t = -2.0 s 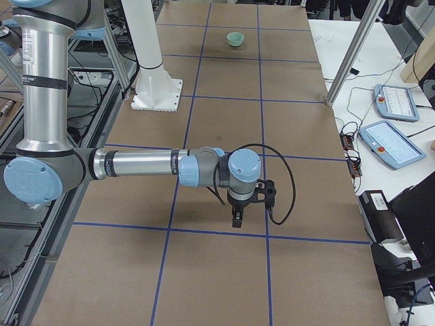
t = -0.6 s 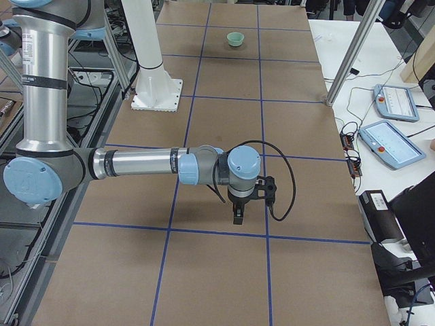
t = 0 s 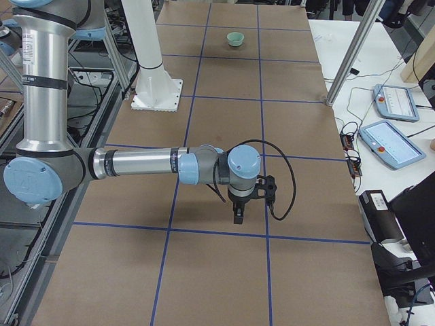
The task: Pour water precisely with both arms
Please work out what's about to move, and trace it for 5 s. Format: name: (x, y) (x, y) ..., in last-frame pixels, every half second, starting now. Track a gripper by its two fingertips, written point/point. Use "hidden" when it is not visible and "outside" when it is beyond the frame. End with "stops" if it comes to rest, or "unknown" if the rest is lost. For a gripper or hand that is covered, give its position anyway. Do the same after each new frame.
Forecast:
pale green bowl: (235, 39) (235, 39) (235, 39) (235, 39) (235, 38) (235, 37) (239, 44) (246, 56) (246, 81) (246, 92) (246, 94)
robot's left gripper: outside/(244, 2) (239, 14)/(239, 19) (237, 26)/(237, 30) (235, 32)/(234, 37) (233, 37)/(232, 39) (231, 37)/(231, 38) (242, 32)/(242, 33) (243, 52)/(243, 52) (242, 79)/(242, 79) (242, 90)/(242, 91) (244, 84)/(247, 88)

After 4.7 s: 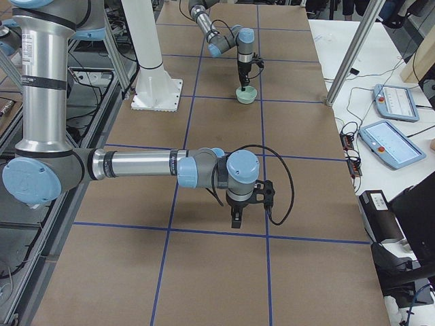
robot's left gripper: (242, 91)/(242, 91) (247, 75)/(251, 80) (245, 50)/(249, 56) (242, 44)/(246, 50) stops
robot's right gripper: (236, 199)/(235, 222) (241, 192)/(242, 216) (249, 165)/(249, 188) (230, 151)/(226, 172) (222, 139)/(218, 158) (221, 133)/(215, 150) (212, 133)/(206, 148) (206, 136)/(201, 149) (206, 144)/(201, 158) (208, 149)/(203, 162) (209, 151)/(205, 164)

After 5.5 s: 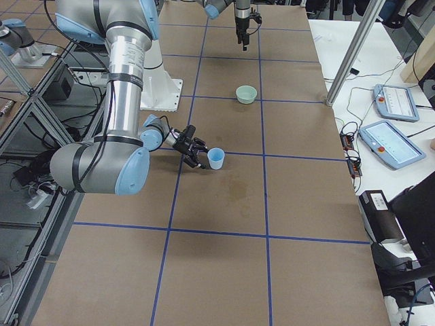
light blue cup: (216, 158) (216, 158) (217, 159) (217, 159) (217, 159) (217, 160) (219, 159) (221, 156) (226, 155) (236, 148) (243, 135)
robot's right gripper: (210, 154)/(206, 168) (212, 155)/(207, 168) (215, 155)/(210, 168) (217, 156)/(212, 169) (218, 157)/(213, 170) (219, 158)/(214, 170) (224, 153)/(219, 165) (226, 154)/(221, 166) (231, 155)/(227, 165) (242, 146)/(240, 156) (247, 133)/(250, 142)

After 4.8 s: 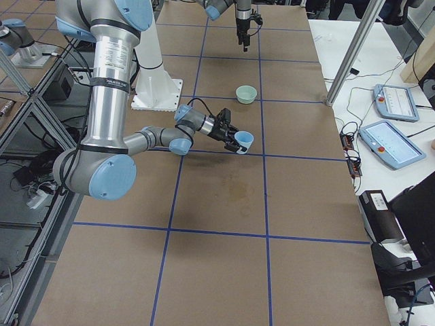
light blue cup: (243, 142) (243, 123) (244, 105) (241, 91) (236, 87) stops
robot's left gripper: (239, 46)/(244, 52) (240, 45)/(244, 51) (246, 37)/(248, 44) (251, 28)/(252, 35) stops
robot's right gripper: (246, 140)/(247, 150) (250, 118)/(255, 126) (251, 100)/(256, 107) (237, 90)/(244, 96) (234, 84)/(242, 91) (232, 90)/(240, 96) (231, 90)/(239, 96) stops

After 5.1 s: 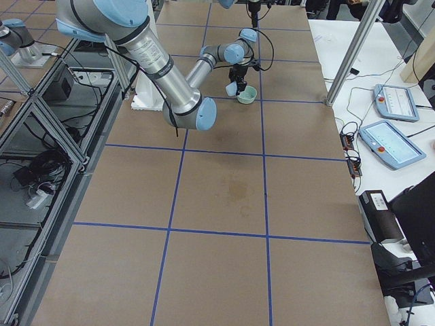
light blue cup: (235, 88) (235, 87) (236, 86) (243, 85) (254, 76) (263, 83) (259, 110) (248, 144) (240, 155) (234, 154) (233, 154)
robot's right gripper: (231, 88)/(236, 95) (232, 86)/(237, 93) (232, 86)/(238, 93) (240, 85)/(245, 92) (253, 74)/(256, 83) (263, 77)/(265, 87) (266, 111)/(265, 120) (253, 146)/(251, 156) (244, 154)/(242, 165) (238, 152)/(237, 162) (237, 150)/(236, 161)

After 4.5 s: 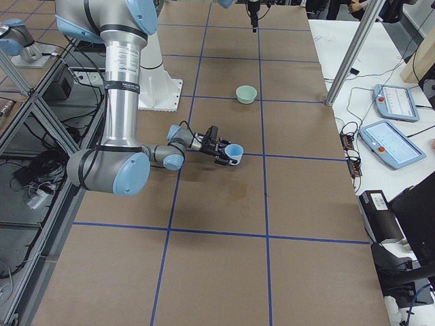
robot's left gripper: (251, 26)/(253, 33) (251, 26)/(253, 33) (251, 26)/(253, 33) (251, 26)/(253, 33) (251, 26)/(253, 33) (251, 26)/(253, 33) (251, 27)/(253, 34) (247, 44)/(250, 49) (246, 62)/(251, 67) (245, 76)/(249, 82) (242, 83)/(246, 90)
robot's right gripper: (238, 152)/(237, 162) (237, 149)/(236, 161) (236, 147)/(235, 161) (235, 145)/(234, 159) (234, 143)/(233, 157) (229, 143)/(228, 158) (225, 134)/(225, 149) (231, 132)/(232, 146) (244, 139)/(246, 154) (255, 151)/(259, 170) (259, 163)/(265, 185)

